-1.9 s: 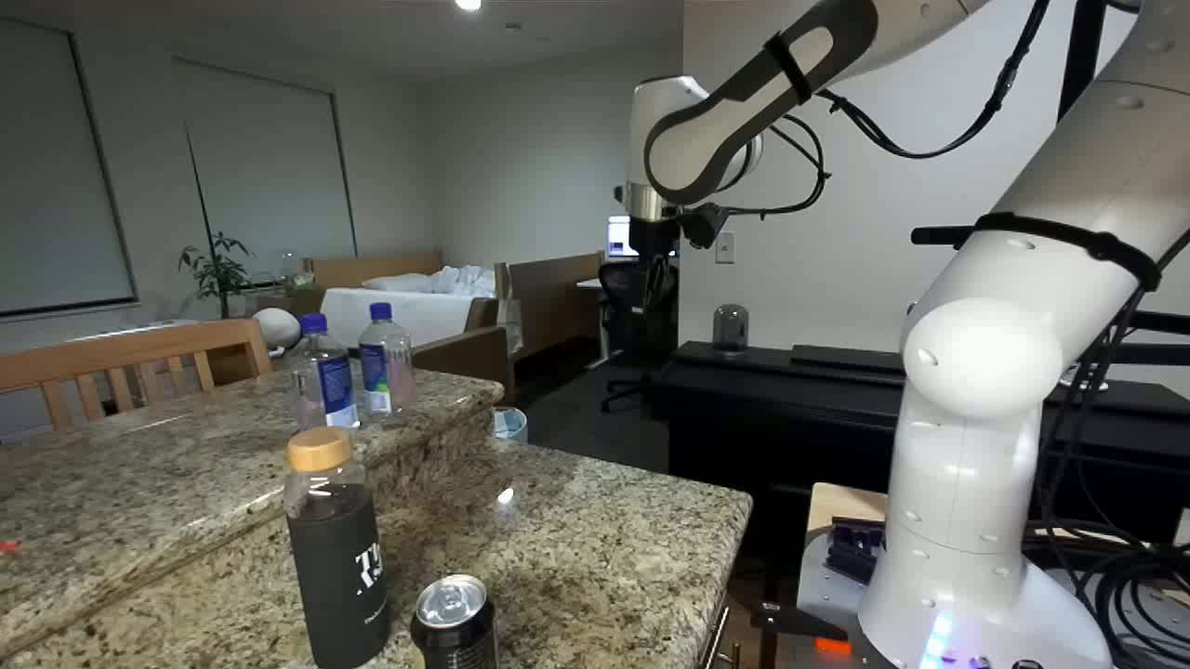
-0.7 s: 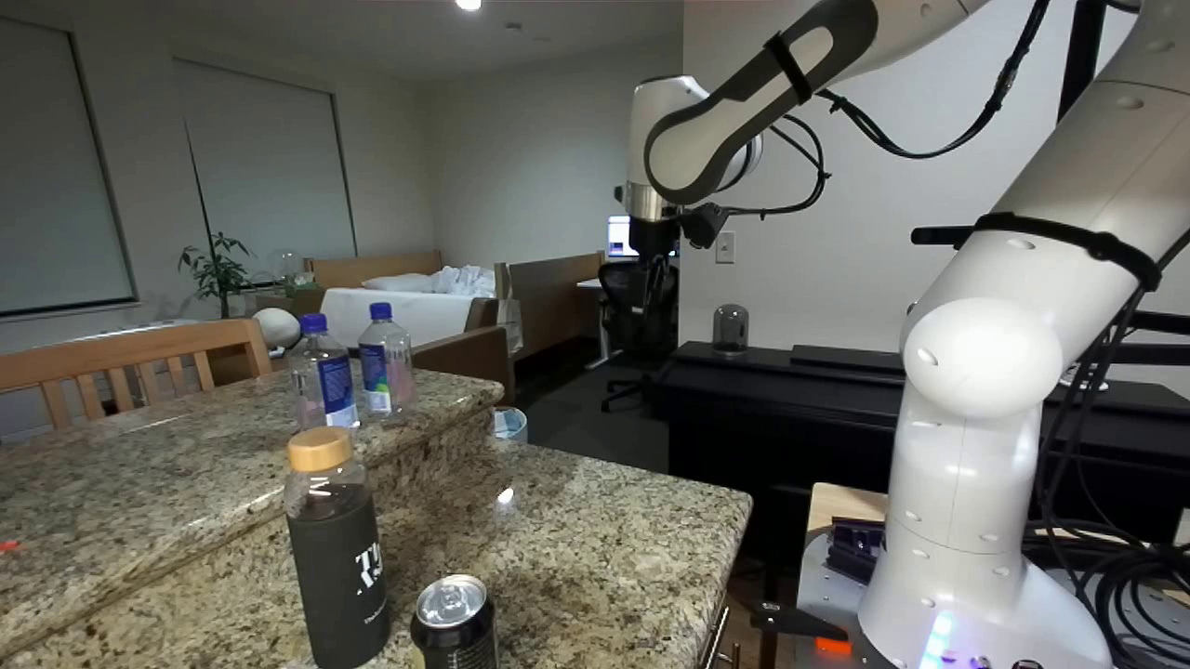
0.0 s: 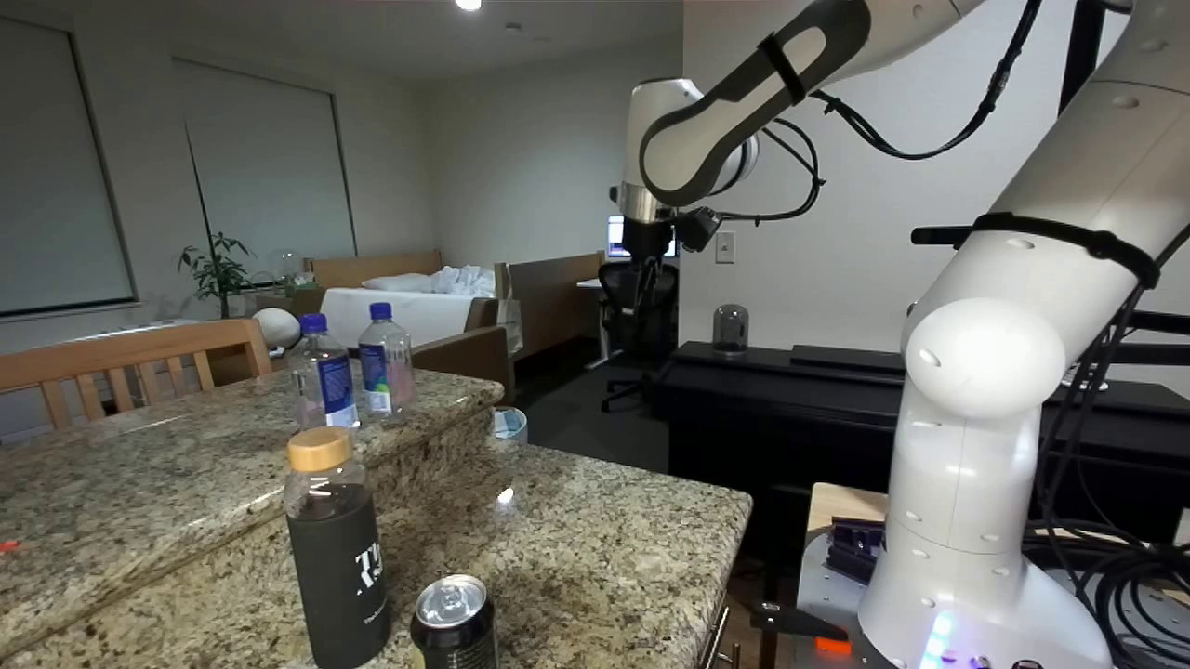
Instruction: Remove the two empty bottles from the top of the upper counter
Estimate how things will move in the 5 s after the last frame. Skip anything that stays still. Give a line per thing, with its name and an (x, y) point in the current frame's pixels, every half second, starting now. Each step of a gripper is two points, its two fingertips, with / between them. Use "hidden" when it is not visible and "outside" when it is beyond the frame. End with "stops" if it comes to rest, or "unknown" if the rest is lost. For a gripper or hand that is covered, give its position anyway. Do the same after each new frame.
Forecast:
clear plastic bottle with blue cap: (387, 364) (387, 364) (387, 364) (387, 364) (387, 364) (387, 364) (380, 364) (376, 361) (376, 355) (376, 349) (404, 333)
gripper: (645, 305)/(628, 326) (579, 319)/(559, 339) (508, 319)/(482, 338) (464, 288)/(431, 298) (425, 287)/(388, 294) (410, 314)/(373, 324) (394, 329)/(370, 336) (383, 326)/(367, 331) (381, 325)/(368, 329) (384, 313)/(371, 316) (414, 292)/(401, 295)

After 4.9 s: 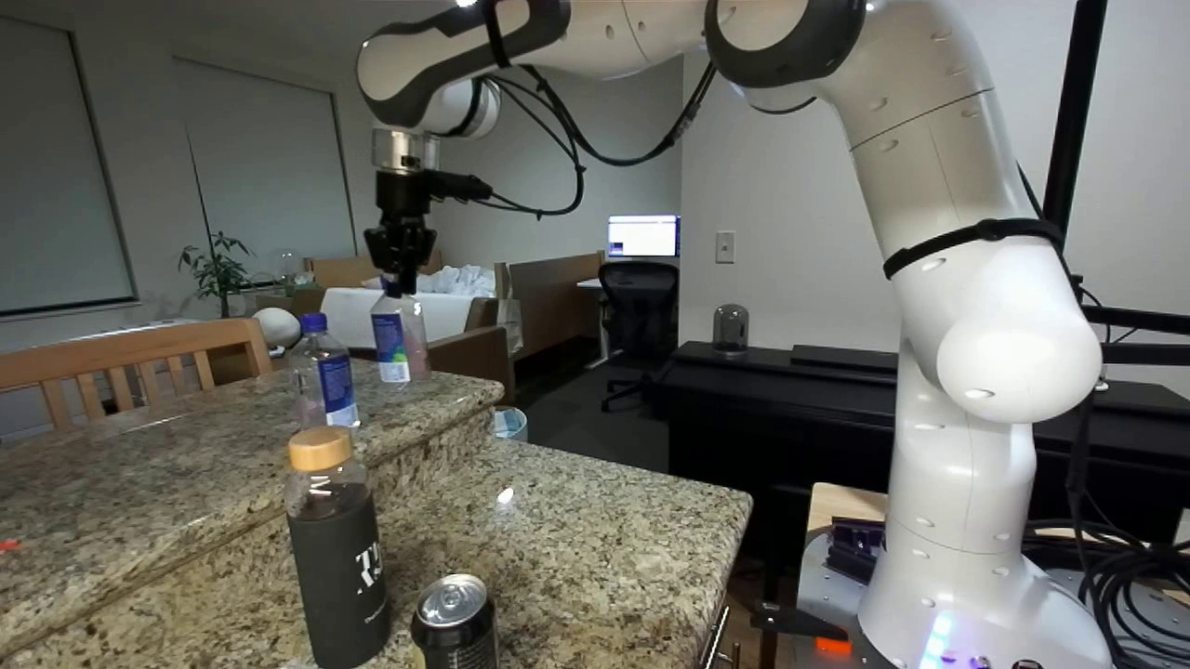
clear plastic bottle with blue cap: (398, 334) (447, 324) (513, 359) (553, 406) (567, 418) (579, 432) (585, 438) stops
gripper: (408, 295)/(396, 298) (455, 281)/(443, 283) (518, 313)/(509, 317) (565, 368)/(558, 374) (579, 379)/(571, 385) (588, 391)/(580, 398) (594, 392)/(581, 403) (598, 383)/(576, 402) (575, 353)/(552, 370) (535, 318)/(512, 328) (475, 300)/(456, 306)

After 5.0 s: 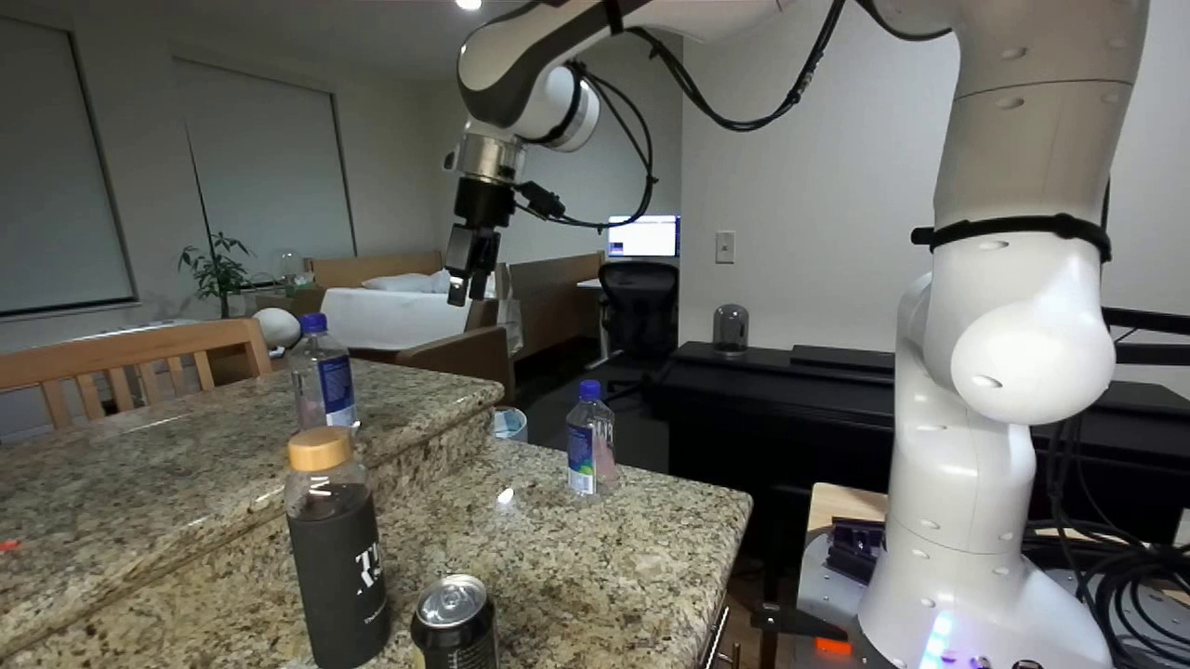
gripper: (475, 300)/(456, 306) (417, 304)/(397, 312) (414, 306)/(395, 314) (356, 317)/(332, 325) (330, 314)/(296, 334) (339, 299)/(302, 323) (363, 315)/(325, 334) (341, 322)/(294, 333) (332, 328)/(283, 339) (331, 346)/(294, 357) (322, 344)/(297, 350)

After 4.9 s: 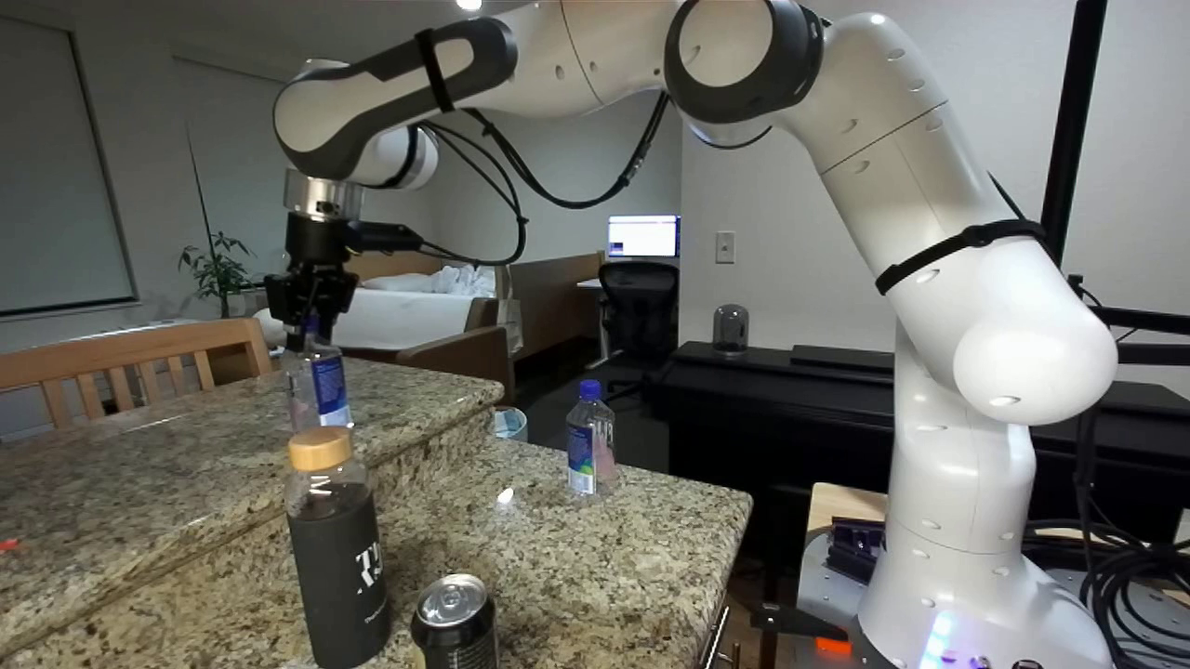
clear plastic bottle with blue cap: (316, 383) (313, 383) (311, 384) (310, 385) (310, 385) (310, 385) (310, 385) (310, 385) (297, 361) (319, 347) (350, 359)
gripper: (322, 344)/(297, 350) (319, 344)/(295, 351) (316, 344)/(291, 351) (310, 329)/(284, 335) (318, 317)/(284, 325) (320, 319)/(283, 327) (311, 329)/(294, 333) (311, 329)/(294, 333) (302, 302)/(285, 305) (319, 280)/(301, 283) (348, 291)/(331, 294)

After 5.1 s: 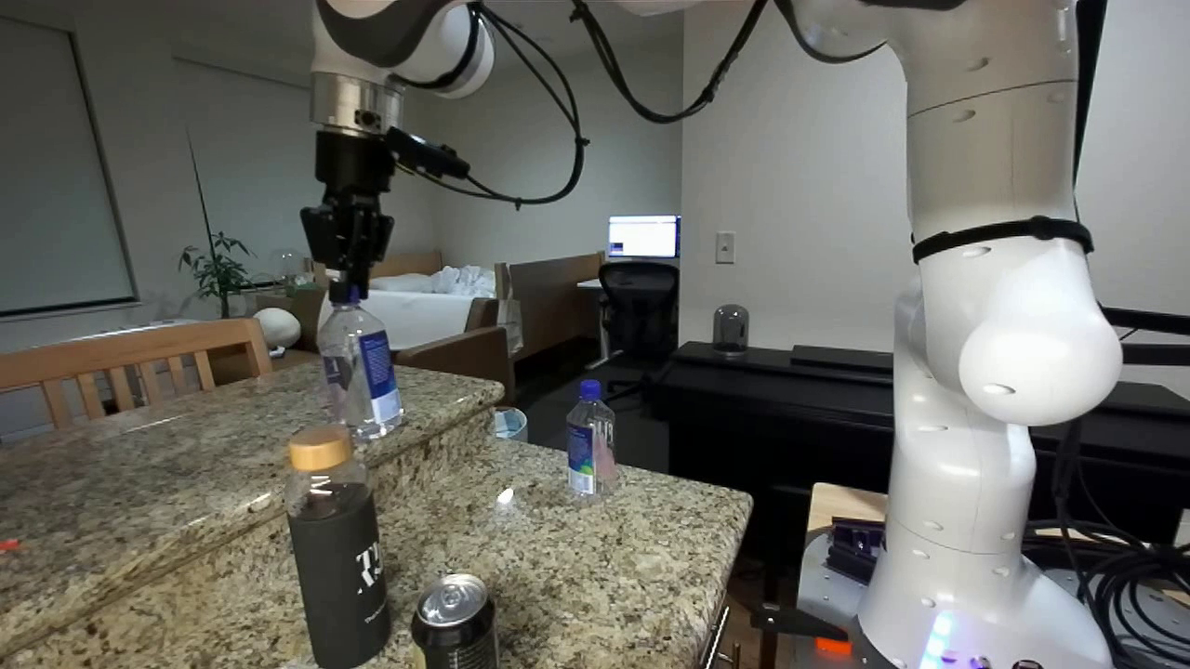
clear plastic bottle with blue cap: (359, 364) (401, 414) (452, 455) (482, 475) (508, 493) (512, 494) stops
gripper: (357, 298)/(342, 302) (404, 343)/(390, 348) (454, 387)/(442, 394) (477, 428)/(462, 439) (512, 422)/(496, 431) (515, 420)/(499, 429) (517, 411)/(490, 426) (520, 388)/(474, 410) (521, 379)/(476, 401) (537, 364)/(494, 387) (538, 366)/(494, 389)

